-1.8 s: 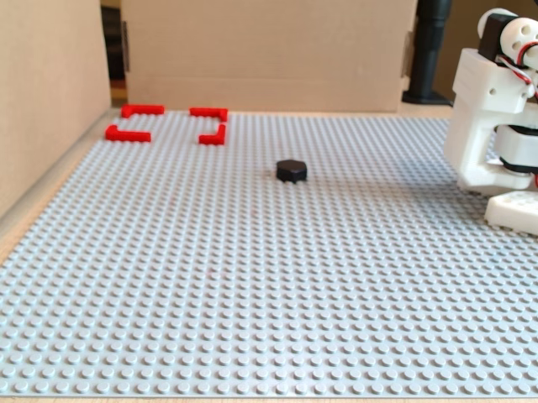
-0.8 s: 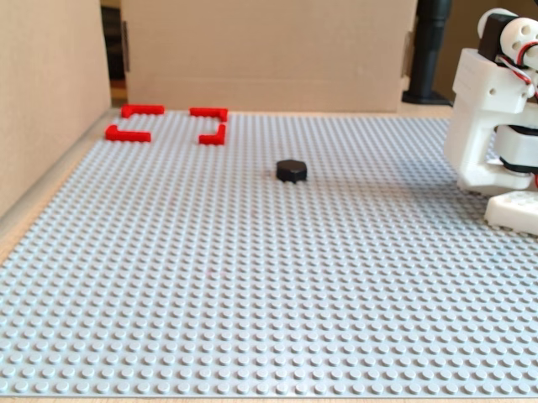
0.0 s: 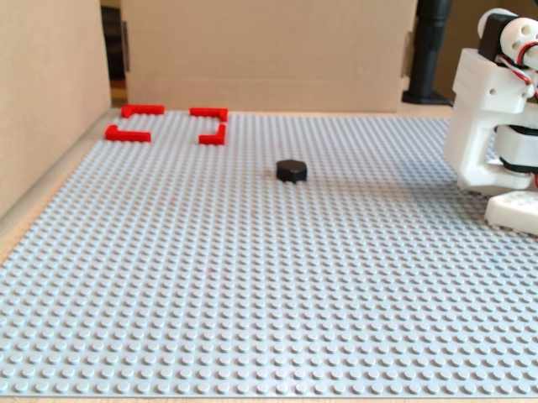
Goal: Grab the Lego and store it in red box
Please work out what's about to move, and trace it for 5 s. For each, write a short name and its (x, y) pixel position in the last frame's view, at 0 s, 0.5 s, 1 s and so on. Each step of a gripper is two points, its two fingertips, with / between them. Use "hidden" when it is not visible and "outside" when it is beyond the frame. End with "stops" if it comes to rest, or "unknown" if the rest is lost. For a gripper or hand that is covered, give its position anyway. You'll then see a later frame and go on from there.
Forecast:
black hexagonal Lego piece: (292, 170) (292, 170) (292, 170) (292, 170) (292, 170) (292, 170) (292, 170) (292, 171) (292, 172) (285, 121) (273, 41)
white robot gripper: outside outside outside outside outside (291, 98)/(283, 83) (294, 129)/(288, 113) (290, 165)/(287, 146) (291, 174)/(290, 159) (283, 129)/(284, 116) (272, 49)/(274, 37)

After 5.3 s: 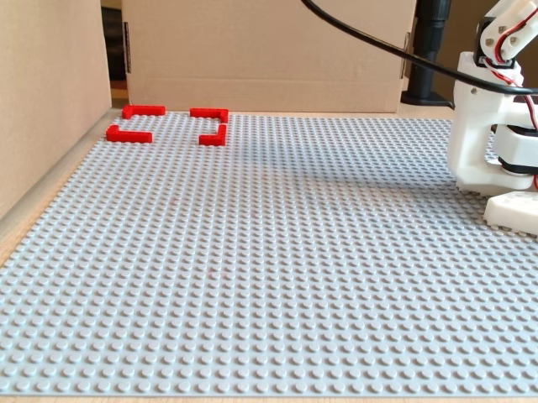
black hexagonal Lego piece: hidden hidden (190, 36) (184, 73) (189, 112) (192, 128) stops
white robot gripper: outside outside (177, 34)/(201, 35) (172, 71)/(195, 72) (166, 82)/(193, 82) (207, 64)/(228, 62) (279, 32)/(288, 28) (337, 6)/(336, 0) outside outside outside

